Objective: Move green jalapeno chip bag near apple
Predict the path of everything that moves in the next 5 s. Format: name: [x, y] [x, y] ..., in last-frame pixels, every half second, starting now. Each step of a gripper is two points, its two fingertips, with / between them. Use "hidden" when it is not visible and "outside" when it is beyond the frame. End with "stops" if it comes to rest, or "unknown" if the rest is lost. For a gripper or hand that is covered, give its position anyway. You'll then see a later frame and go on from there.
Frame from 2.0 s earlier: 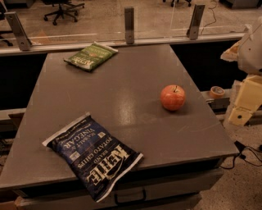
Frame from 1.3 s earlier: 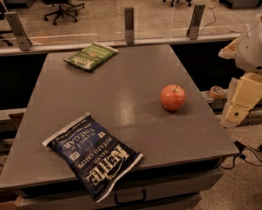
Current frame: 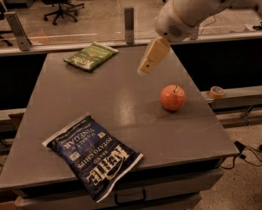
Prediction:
green jalapeno chip bag: [91, 57] [91, 57] [91, 57] [91, 57] [91, 57] [91, 57] [91, 57] [92, 56] [93, 54] [95, 49] [103, 44]
robot gripper: [141, 74]/[156, 21] [106, 67]/[125, 29] [87, 67]/[111, 34] [80, 65]/[110, 37] [69, 64]/[110, 42] [69, 65]/[111, 47] [75, 67]/[107, 52] [86, 62]/[98, 55] [90, 57]/[96, 53] [93, 48]/[98, 45] [100, 41]/[105, 38]

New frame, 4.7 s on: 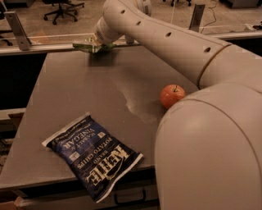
green jalapeno chip bag: [96, 45] [106, 43] [115, 49] [124, 59] [131, 67] [137, 72] [143, 72] [148, 72] [149, 72] [151, 73] [151, 75]
robot gripper: [95, 43]/[99, 40] [103, 40]/[108, 37] [112, 45]/[117, 43] [121, 55]/[126, 53] [129, 66]/[134, 64] [136, 72]/[141, 70] [142, 72]/[148, 70] [147, 72]/[153, 70] [149, 73]/[155, 71] [151, 74]/[157, 72] [144, 75]/[169, 73]

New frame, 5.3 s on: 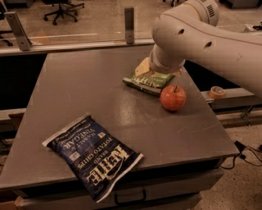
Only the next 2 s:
robot gripper: [136, 76]/[180, 74] [130, 75]/[185, 73] [145, 61]/[202, 64] [167, 35]/[223, 46] [184, 3]/[241, 20]

